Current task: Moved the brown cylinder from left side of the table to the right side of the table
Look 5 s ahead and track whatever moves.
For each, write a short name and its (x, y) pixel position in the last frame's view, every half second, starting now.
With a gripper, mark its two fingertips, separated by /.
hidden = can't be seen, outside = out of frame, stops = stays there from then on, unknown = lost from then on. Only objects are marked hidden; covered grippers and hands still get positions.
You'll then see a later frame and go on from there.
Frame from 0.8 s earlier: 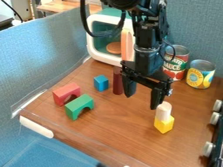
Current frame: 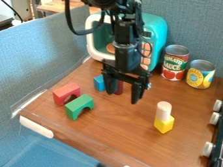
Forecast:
brown cylinder: (118, 81) (118, 81) (118, 81) (118, 81) (118, 81) (118, 81) (118, 81) (124, 83) (135, 89) (147, 95) (148, 106)
black robot gripper: (110, 93)/(134, 103) (109, 77)/(132, 84) (101, 71)/(124, 77) (97, 69)/(119, 74) (99, 69)/(119, 73) (105, 70)/(125, 74) (111, 73)/(131, 77) (117, 77)/(130, 80) (128, 83)/(142, 87) (139, 88)/(153, 93) (141, 98)/(156, 104)

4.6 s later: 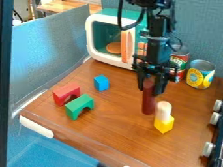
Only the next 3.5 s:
brown cylinder: (149, 96) (148, 108) (148, 120) (151, 127) (154, 134) (155, 137) stops
black robot gripper: (141, 90)/(156, 95) (141, 100)/(156, 107) (141, 111)/(156, 119) (144, 118)/(159, 128) (147, 125)/(162, 135) (149, 120)/(167, 132) (151, 108)/(172, 121) (152, 98)/(176, 113)

